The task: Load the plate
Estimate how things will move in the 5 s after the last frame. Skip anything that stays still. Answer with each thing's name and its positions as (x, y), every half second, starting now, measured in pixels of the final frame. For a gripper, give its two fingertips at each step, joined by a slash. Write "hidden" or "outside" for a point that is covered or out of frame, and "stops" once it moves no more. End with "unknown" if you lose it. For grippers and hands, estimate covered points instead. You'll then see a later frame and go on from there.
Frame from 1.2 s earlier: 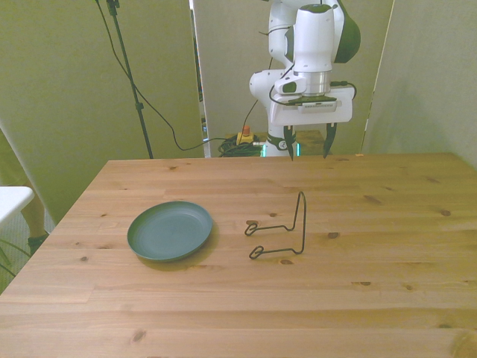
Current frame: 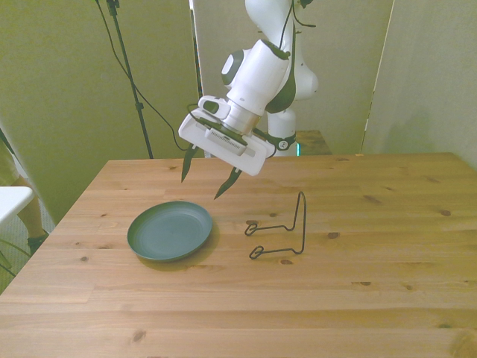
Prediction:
teal round plate: (170, 231) (170, 231) (170, 231) (170, 231) (170, 231) (170, 231) (171, 229) (187, 215) (233, 179) (290, 183) (290, 191)
robot gripper: (182, 182)/(215, 199) (168, 203)/(202, 220) (182, 210)/(216, 225) (189, 216)/(223, 230) (188, 217)/(218, 231) (194, 221)/(214, 230) (203, 224)/(211, 229) (222, 211)/(225, 213) (270, 160)/(274, 162) (322, 154)/(325, 153) (315, 159)/(319, 157)

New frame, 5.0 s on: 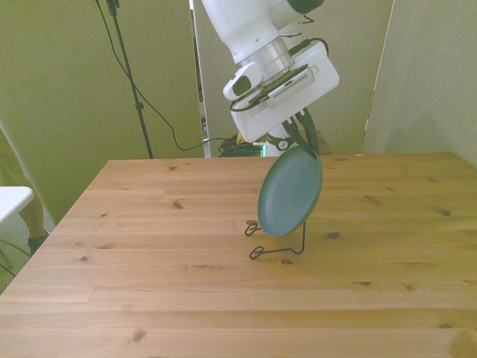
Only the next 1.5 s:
teal round plate: (290, 191) (293, 199) (295, 207) (297, 214)
robot gripper: (315, 159)/(319, 157) (316, 166)/(320, 164) (317, 173)/(321, 170) (318, 178)/(321, 176)

